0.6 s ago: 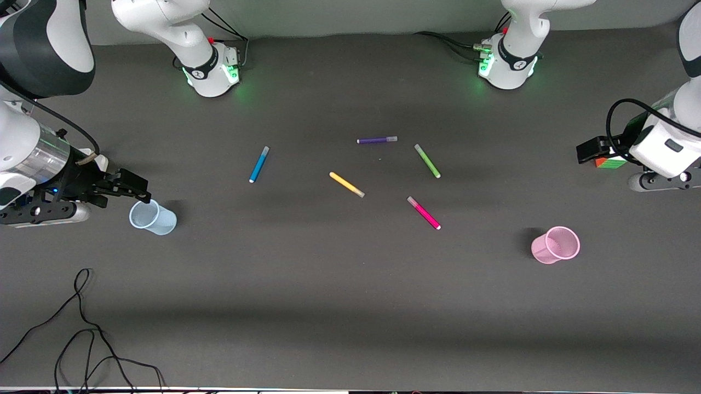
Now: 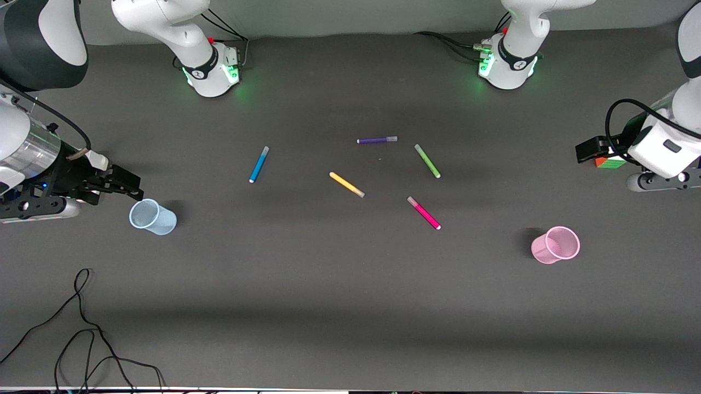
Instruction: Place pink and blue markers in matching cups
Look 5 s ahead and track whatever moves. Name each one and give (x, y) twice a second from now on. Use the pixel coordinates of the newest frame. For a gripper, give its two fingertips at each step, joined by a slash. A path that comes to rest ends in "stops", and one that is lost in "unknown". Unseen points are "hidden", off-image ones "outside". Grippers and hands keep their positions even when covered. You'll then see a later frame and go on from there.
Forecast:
blue marker: (259, 164) (259, 164) (259, 164) (259, 164) (259, 164) (259, 164) (259, 164) (256, 165) (240, 171) (181, 181) (119, 201)
pink marker: (424, 212) (424, 212) (424, 212) (424, 212) (424, 212) (424, 212) hidden hidden hidden (494, 195) (562, 201)
robot's left gripper: (580, 159)/(626, 155) (586, 164)/(632, 159) (589, 174)/(633, 168) (551, 175)/(593, 174) (471, 205)/(506, 197) (416, 216)/(443, 204) (405, 211)/(426, 200) (409, 207)/(420, 201) (418, 204)/(422, 202) (488, 186)/(494, 184) (558, 187)/(564, 185)
robot's right gripper: (99, 201)/(140, 197) (105, 192)/(145, 188) (146, 193)/(181, 189) (201, 185)/(230, 183) (225, 179)/(250, 180) (245, 173)/(269, 175) (250, 173)/(261, 174) (252, 175)/(257, 176) (235, 182)/(240, 182) (173, 190)/(179, 190) (105, 210)/(112, 208)

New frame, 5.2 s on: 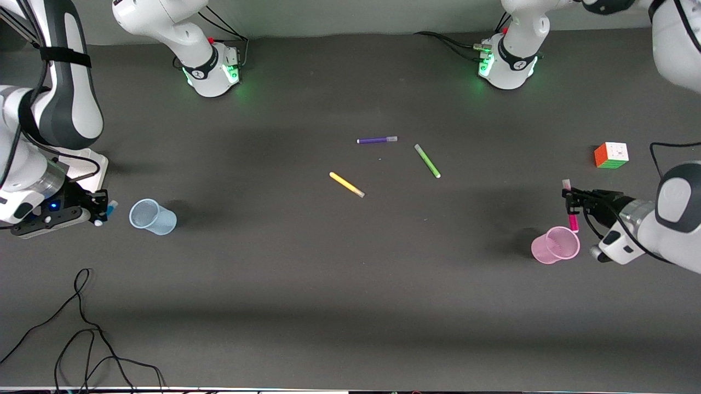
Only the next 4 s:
blue marker: (106, 213) (128, 221) (136, 217) (143, 220) stops
pink marker: (571, 206) (564, 218) (562, 225) (554, 240) stops
robot's left gripper: (564, 192)/(570, 191) (558, 207)/(563, 205) (556, 215)/(561, 213) (551, 223)/(572, 215) (555, 221)/(586, 214) (572, 199)/(609, 192) (582, 169)/(623, 162) (580, 142)/(626, 137) (582, 150)/(627, 144)
robot's right gripper: (98, 221)/(105, 218) (121, 226)/(127, 223) (129, 221)/(135, 219) (121, 223)/(139, 215) (114, 223)/(144, 210) (113, 220)/(143, 206) (103, 196)/(140, 185) (82, 153)/(122, 143) (85, 125)/(128, 118)

